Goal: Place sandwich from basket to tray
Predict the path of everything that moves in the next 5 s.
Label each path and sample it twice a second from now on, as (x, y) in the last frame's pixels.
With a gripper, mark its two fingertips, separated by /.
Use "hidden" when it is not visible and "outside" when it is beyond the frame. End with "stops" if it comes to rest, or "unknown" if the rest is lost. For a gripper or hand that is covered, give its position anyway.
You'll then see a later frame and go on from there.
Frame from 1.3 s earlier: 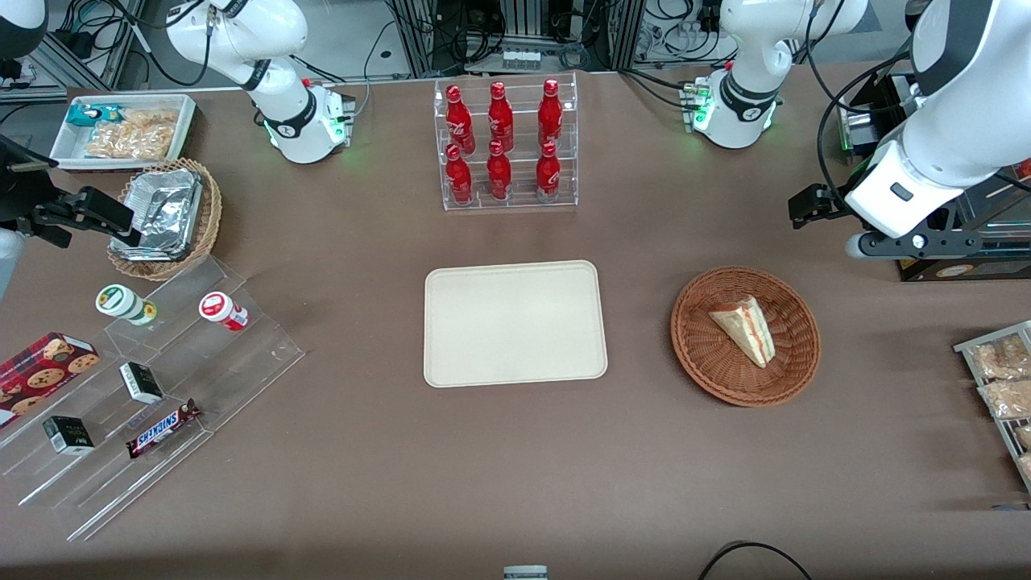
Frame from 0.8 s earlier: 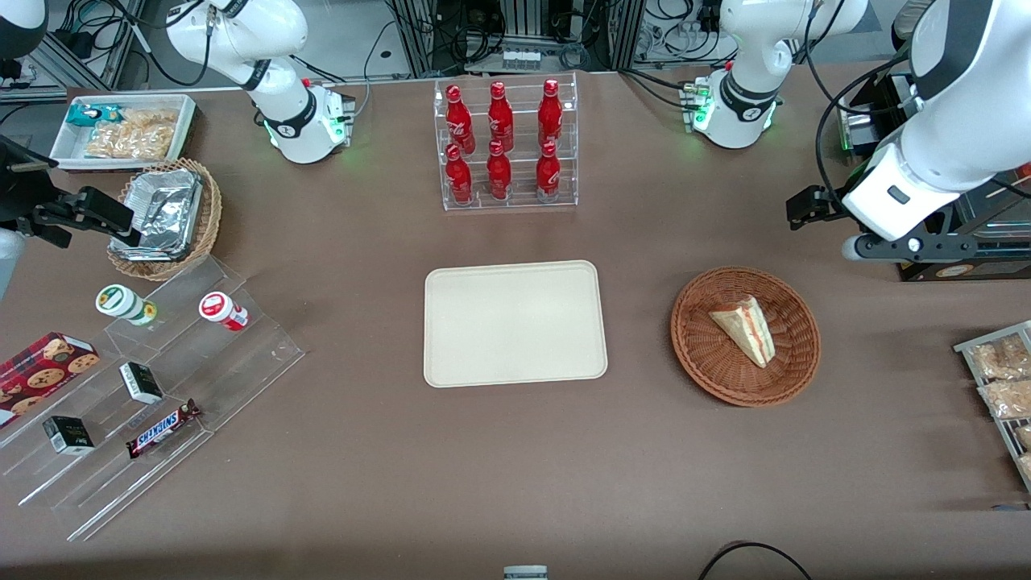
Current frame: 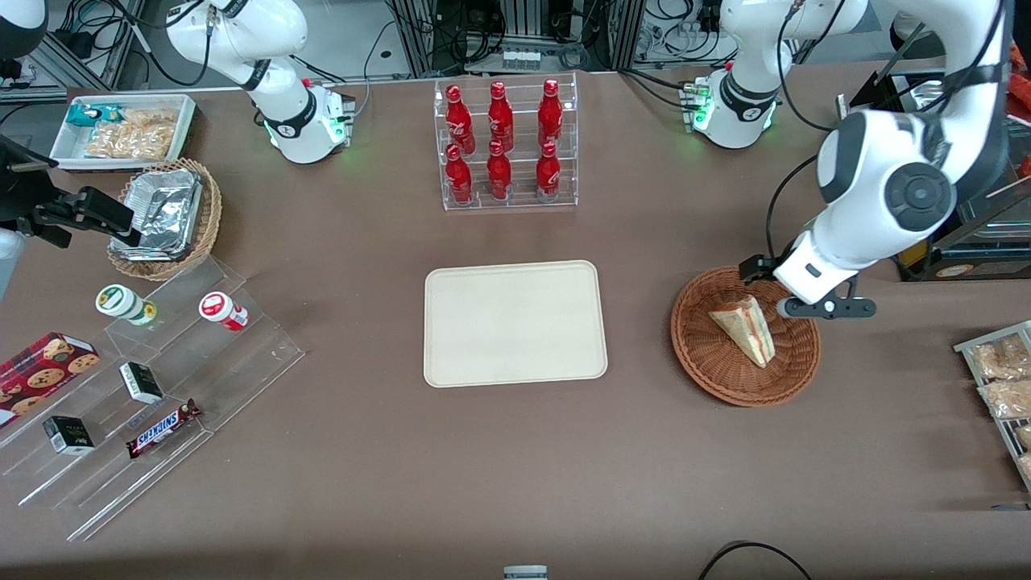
wrapped triangular sandwich: (744, 330) (744, 330) (744, 330) (744, 330) (744, 330) (746, 331) (739, 332) (682, 332) (603, 328) (548, 327) (520, 324)
gripper: (748, 282)/(798, 282) (739, 295)/(785, 290) (739, 318)/(774, 293) (734, 326)/(761, 296) (729, 326)/(752, 302) (740, 326)/(747, 318) (737, 314)/(743, 310) (676, 306)/(684, 303) (600, 303)/(607, 302) (542, 307)/(548, 305) (517, 304)/(524, 303)

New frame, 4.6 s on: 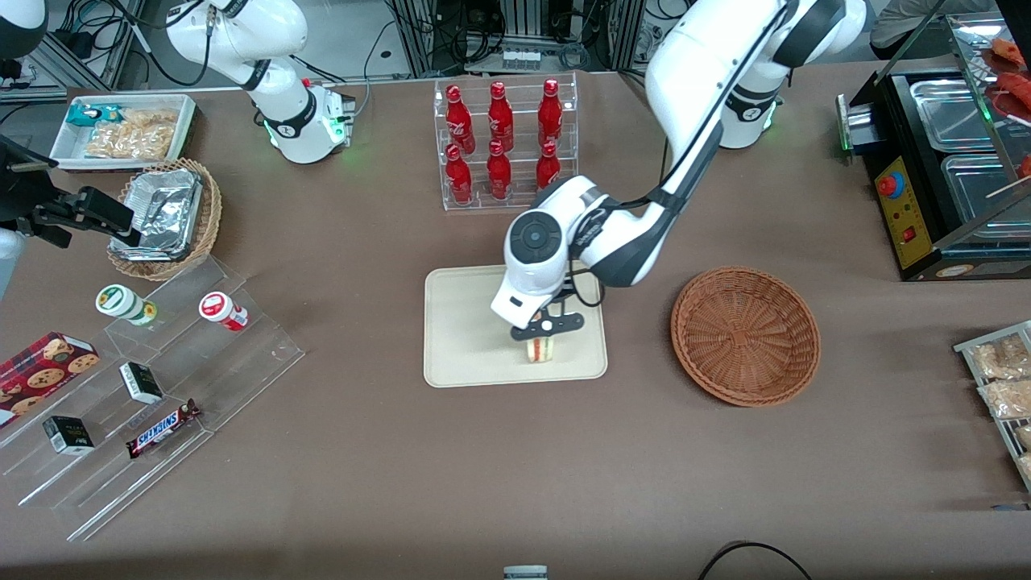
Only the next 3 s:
wrapped triangular sandwich: (540, 327) (517, 324) stops
gripper: (535, 307)/(542, 306) (515, 303)/(522, 302) (507, 303)/(523, 300) (487, 304)/(531, 295) (537, 297)/(584, 282) (628, 309)/(676, 290) (713, 285)/(768, 275)

